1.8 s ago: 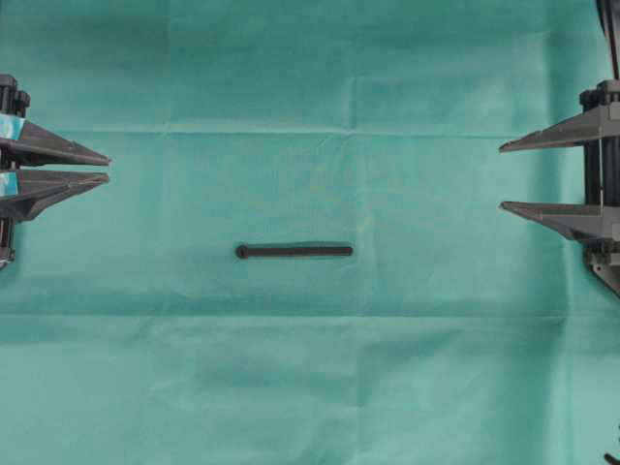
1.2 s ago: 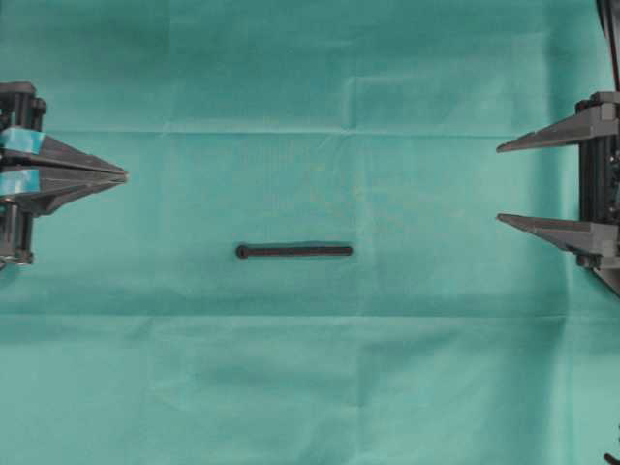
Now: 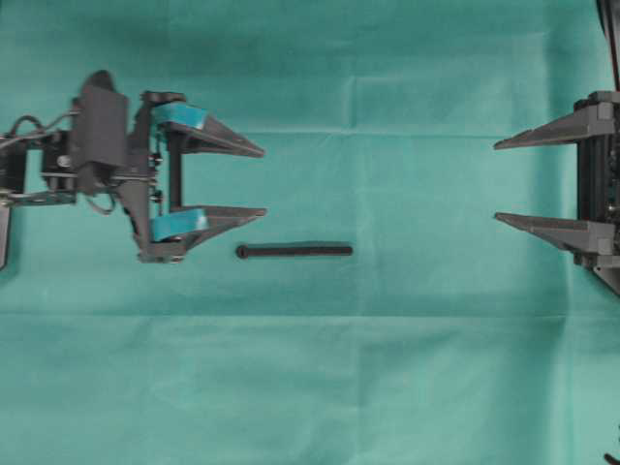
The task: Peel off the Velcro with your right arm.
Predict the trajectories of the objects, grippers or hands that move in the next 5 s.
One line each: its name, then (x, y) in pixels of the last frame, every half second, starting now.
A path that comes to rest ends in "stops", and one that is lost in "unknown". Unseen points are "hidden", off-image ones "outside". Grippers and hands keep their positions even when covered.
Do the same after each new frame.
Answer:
black Velcro strap: (294, 251) (294, 251) (294, 251) (294, 251) (294, 251) (294, 253) (298, 253) (309, 242) (304, 230) (299, 228) (298, 233)
robot's left gripper: (248, 186) (264, 210) (279, 228) (288, 241) (292, 252) (286, 256) (292, 258) (293, 246) (280, 230) (277, 228) (275, 235)
robot's right gripper: (525, 182) (524, 184) (524, 185) (524, 190) (524, 191) (525, 191) (525, 192) (529, 205) (473, 213) (401, 218) (394, 200)

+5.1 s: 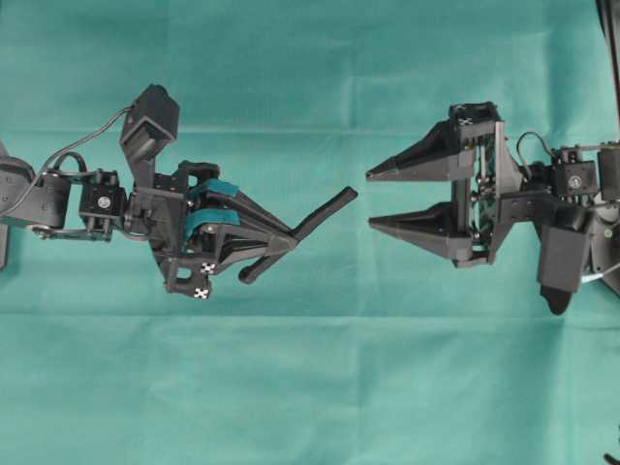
robot's right gripper: (393, 198) (378, 197) (376, 195) (381, 195) (381, 194) (381, 194) (375, 194) (373, 193) (372, 194) (360, 217) (354, 234)

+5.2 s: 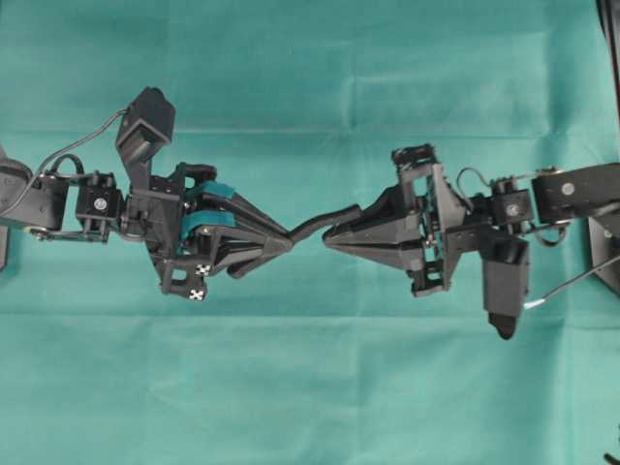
black Velcro strap: (293, 235) (294, 235) (293, 233) (292, 228) (292, 220) (288, 224) (288, 225) (287, 220) (287, 214) stops
robot's left gripper: (271, 236) (272, 233) (273, 231) (272, 222) (268, 216) (265, 223) (264, 223) (263, 223) (263, 213) stops
robot's right gripper: (347, 240) (339, 260) (321, 265) (310, 277) (326, 274) (347, 258) (390, 202) (391, 199) (394, 207) (379, 208) (378, 207)

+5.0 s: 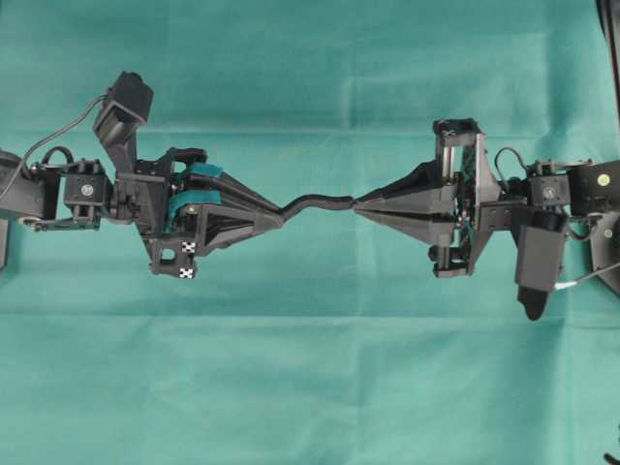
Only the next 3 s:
robot's right gripper: (378, 208) (376, 210) (366, 240) (353, 255) (336, 264) (333, 273) (331, 282)

